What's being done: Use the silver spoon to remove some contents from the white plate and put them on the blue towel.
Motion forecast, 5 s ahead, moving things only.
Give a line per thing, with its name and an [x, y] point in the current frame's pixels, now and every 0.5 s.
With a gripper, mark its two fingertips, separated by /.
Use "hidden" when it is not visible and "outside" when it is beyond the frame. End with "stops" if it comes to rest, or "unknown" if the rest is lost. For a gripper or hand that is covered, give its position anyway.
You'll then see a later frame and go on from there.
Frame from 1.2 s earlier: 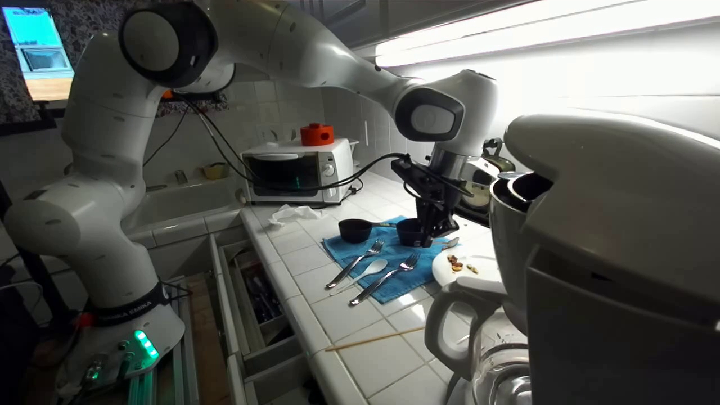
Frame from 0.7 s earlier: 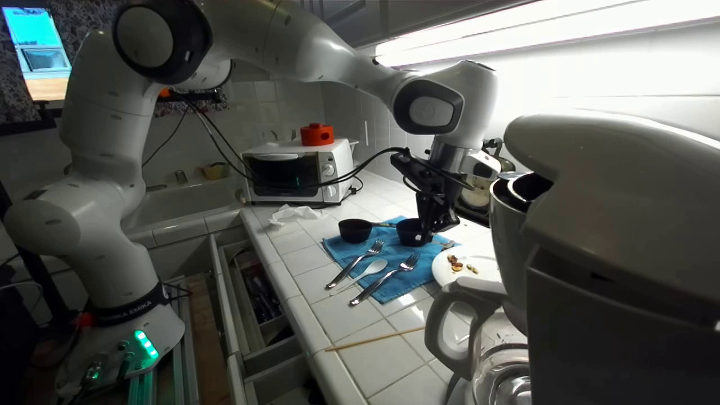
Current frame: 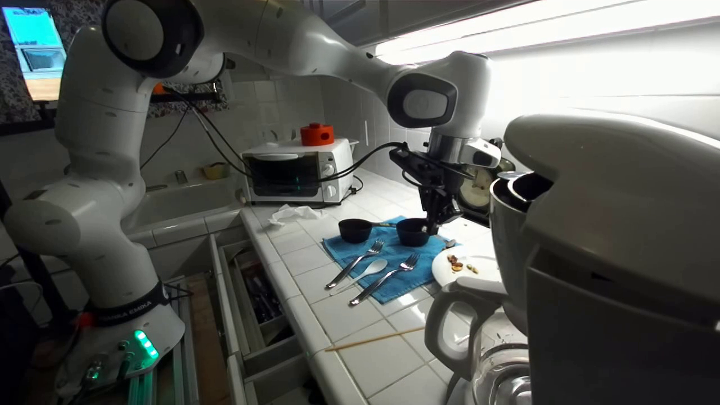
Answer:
silver spoon: [441, 237] [445, 236] [445, 236] [444, 234] [443, 233] [434, 237] [426, 245] [421, 259] [419, 267] stops
gripper: [432, 236]/[431, 235] [438, 233]/[436, 232] [438, 231]/[437, 230] [439, 224]/[438, 223] [444, 221]/[443, 220] [433, 223]/[432, 222] [419, 237]/[419, 236] [407, 258]/[407, 257] [403, 264]/[402, 260] [408, 247]/[398, 231] [423, 235]/[404, 214]

